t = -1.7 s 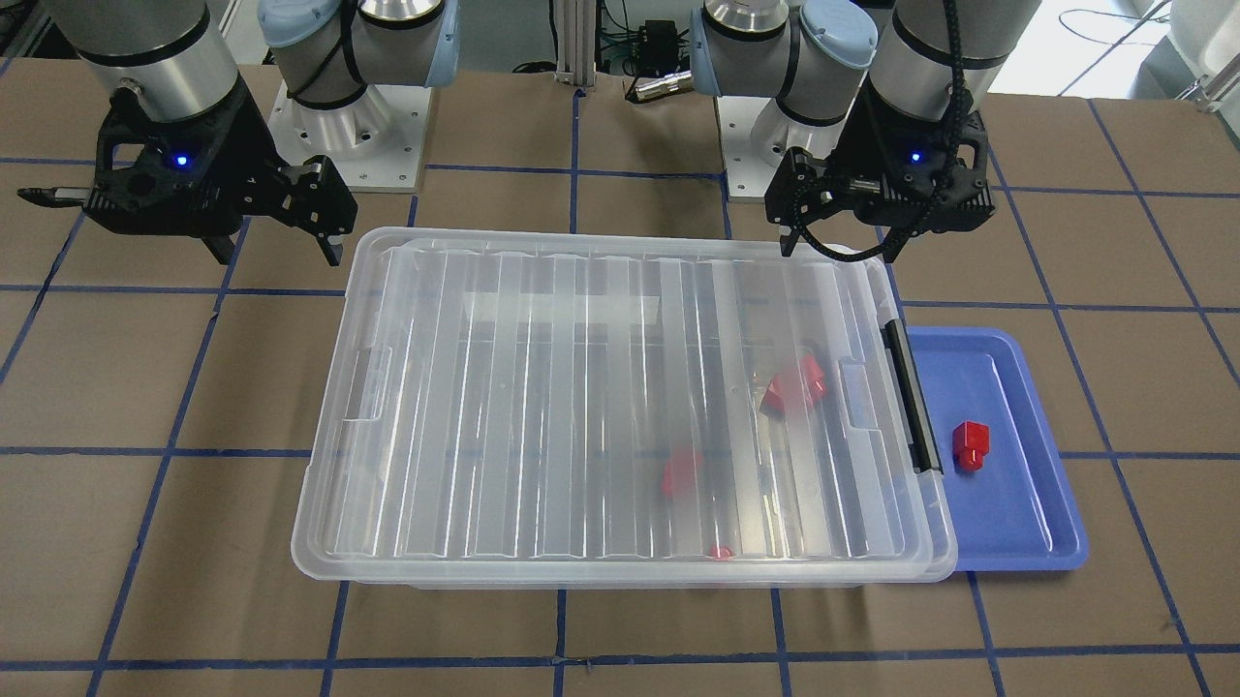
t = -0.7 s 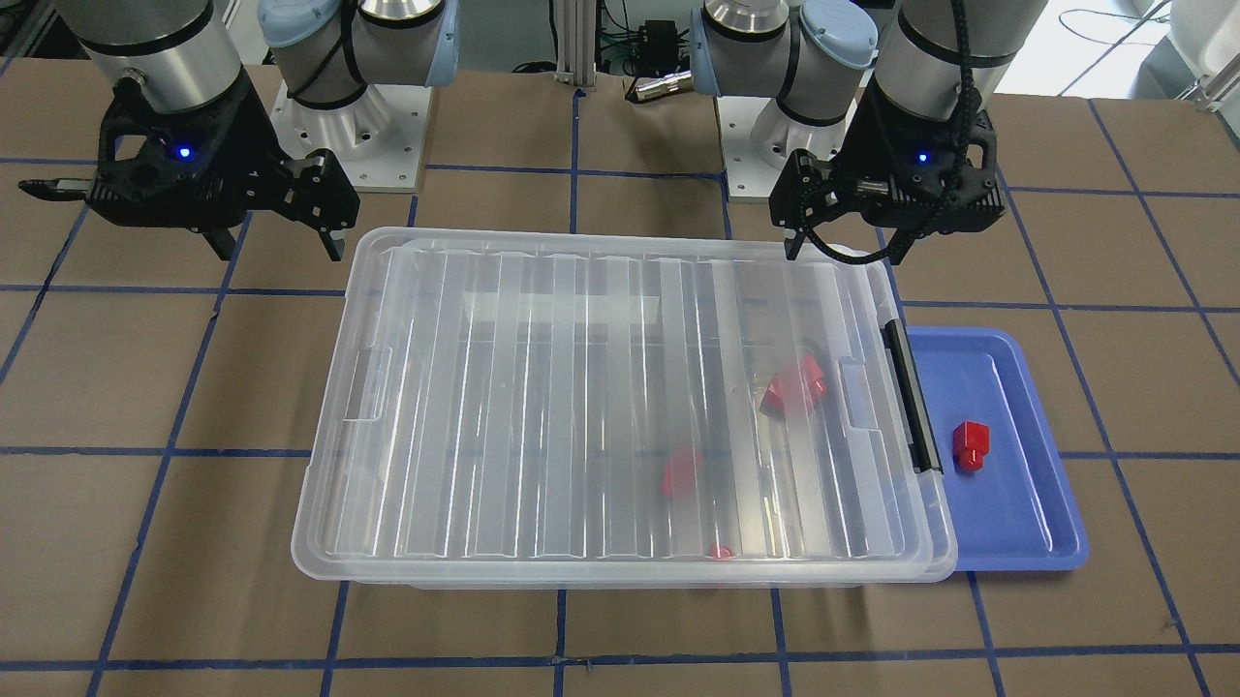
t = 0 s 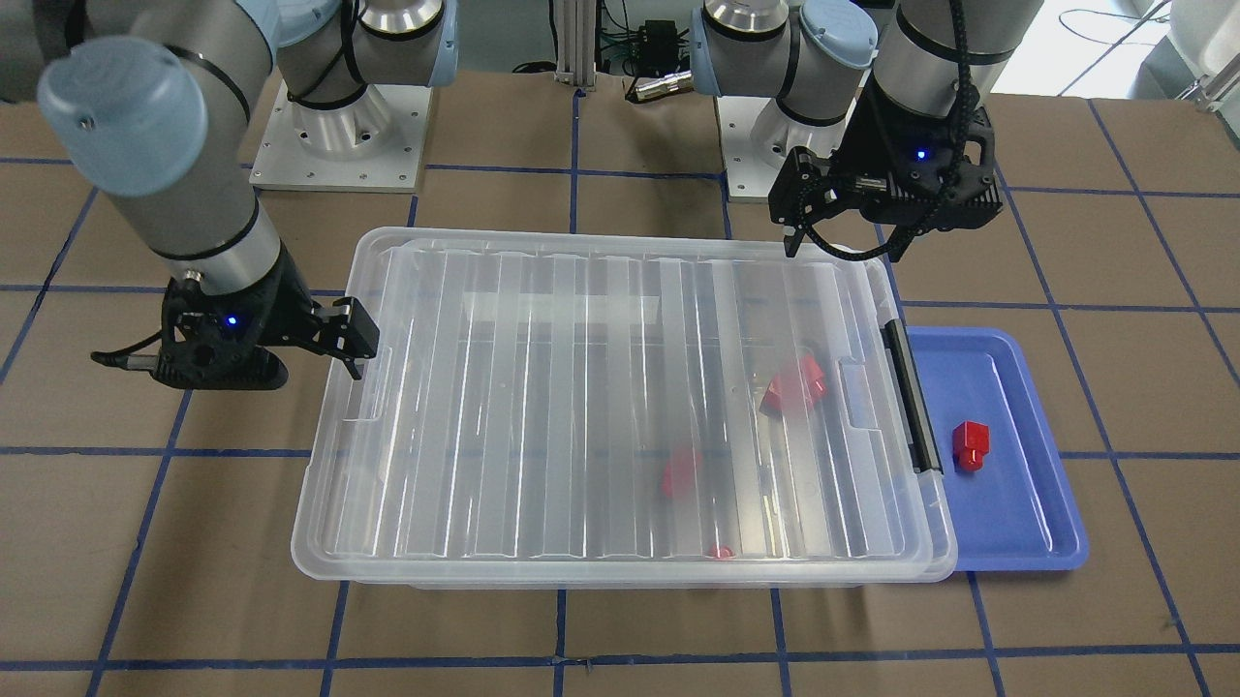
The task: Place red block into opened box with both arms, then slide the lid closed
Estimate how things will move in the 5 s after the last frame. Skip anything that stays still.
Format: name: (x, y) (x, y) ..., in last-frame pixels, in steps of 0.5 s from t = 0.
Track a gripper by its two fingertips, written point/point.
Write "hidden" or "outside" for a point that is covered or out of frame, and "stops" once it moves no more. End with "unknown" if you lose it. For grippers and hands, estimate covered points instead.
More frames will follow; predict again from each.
clear plastic lid: (622, 401) (587, 400) (552, 399) (518, 398) (485, 395) (452, 392) (436, 391) stops
red block: (971, 445) (971, 445) (971, 445) (971, 445) (971, 445) (971, 445) (981, 445) (1002, 444) (1003, 441) (924, 431) (845, 421)
robot's left gripper: (884, 257)/(791, 252) (885, 258)/(791, 253) (897, 255)/(805, 252) (971, 284)/(882, 279) (1028, 376)/(954, 358) (1018, 437)/(953, 417) (996, 450)/(938, 433) (980, 435)/(955, 430) (1033, 432)/(1006, 426) (969, 419)/(939, 410) (850, 406)/(822, 401)
robot's right gripper: (354, 370)/(264, 369) (350, 394)/(263, 391) (299, 395)/(207, 385) (249, 396)/(155, 381) (206, 385)/(113, 364) (169, 364)/(78, 338) (158, 355)/(66, 328) (222, 317)/(124, 299) (309, 283)/(211, 270) (315, 278)/(216, 265) (315, 275)/(217, 262)

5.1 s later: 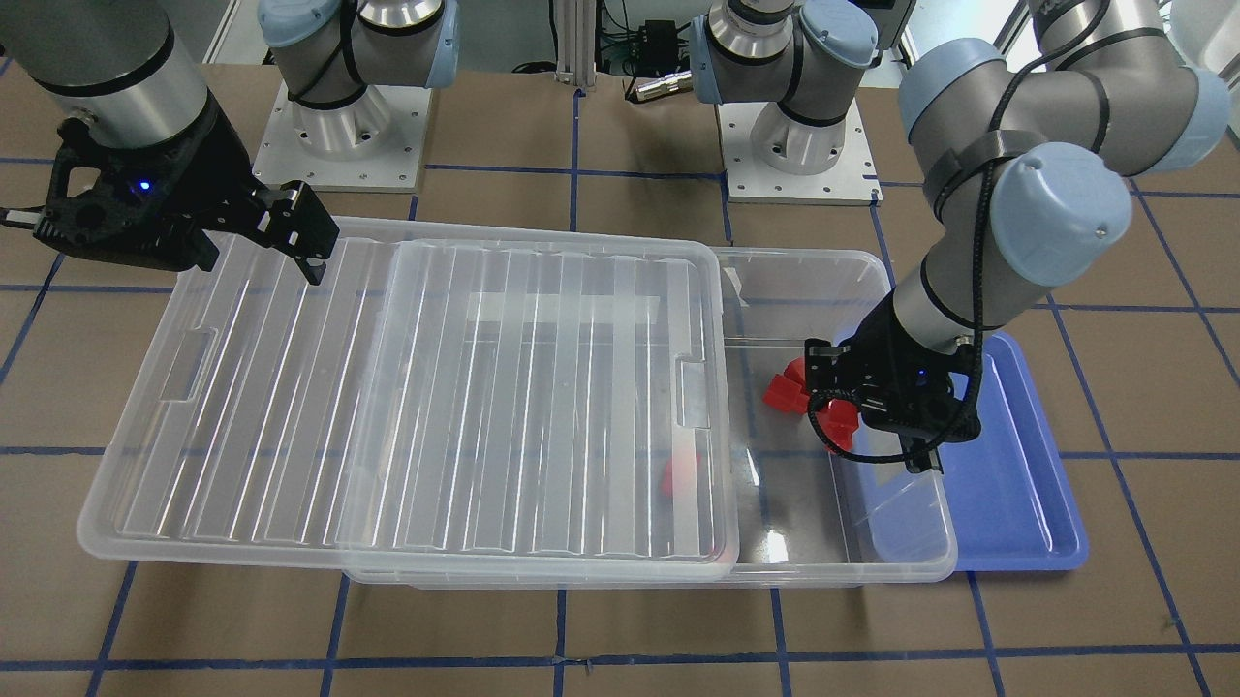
red block: (837, 420) (816, 431) (794, 442) (775, 451) stops
robot's left gripper: (844, 410)/(816, 404) (812, 426)/(786, 423) (796, 432)/(771, 430) (780, 439)/(755, 437) (790, 440)/(760, 439) (836, 430)/(762, 428) (872, 374)/(787, 370) (892, 299)/(796, 291) (905, 278)/(808, 269) (898, 285)/(802, 274) (893, 286)/(797, 275)
robot's right gripper: (315, 275)/(217, 262) (314, 276)/(216, 263) (314, 277)/(216, 264) (315, 276)/(216, 263) (314, 277)/(215, 264) (306, 279)/(207, 266) (192, 296)/(95, 277) (79, 302)/outside (115, 308)/(27, 297) (134, 318)/(49, 307) (163, 339)/(77, 330)

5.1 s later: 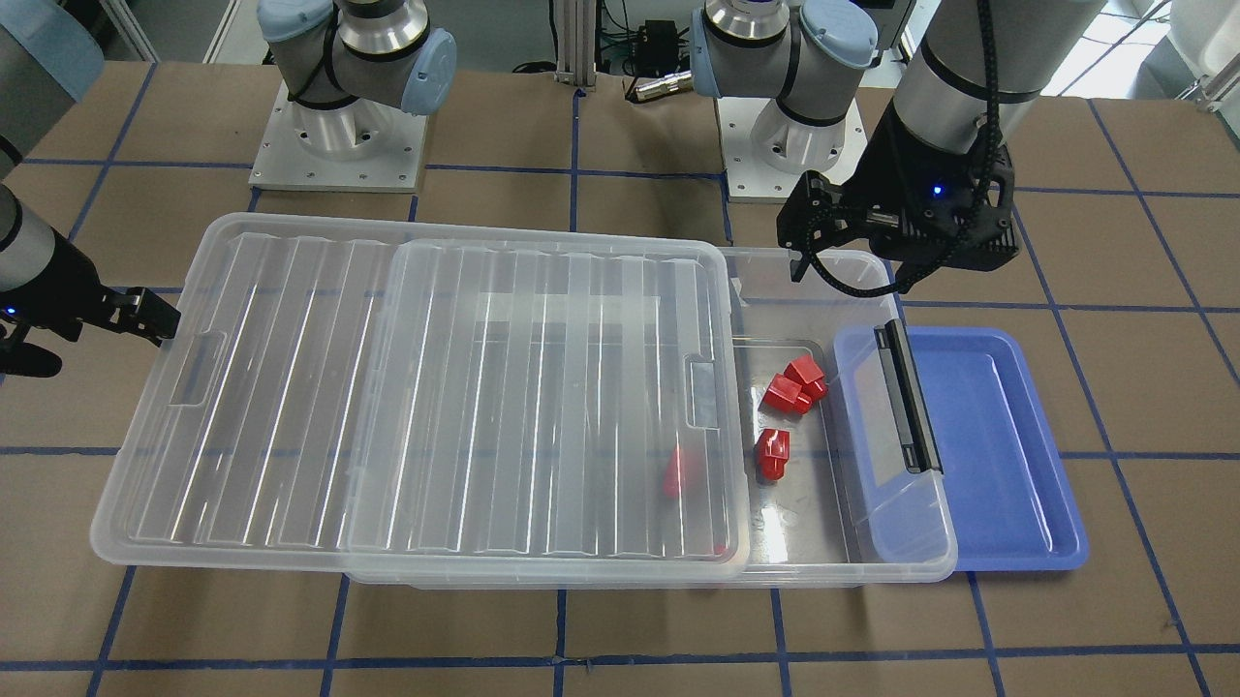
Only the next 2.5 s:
clear plastic lid: (448, 393) (519, 397) (591, 401) (608, 402) (623, 402) (628, 403)
robot's right gripper: (166, 341)/(80, 332) (231, 353)/(145, 345) (301, 360)/(215, 353) (334, 364)/(246, 362) (315, 327)/(218, 324) (319, 261)/(220, 255)

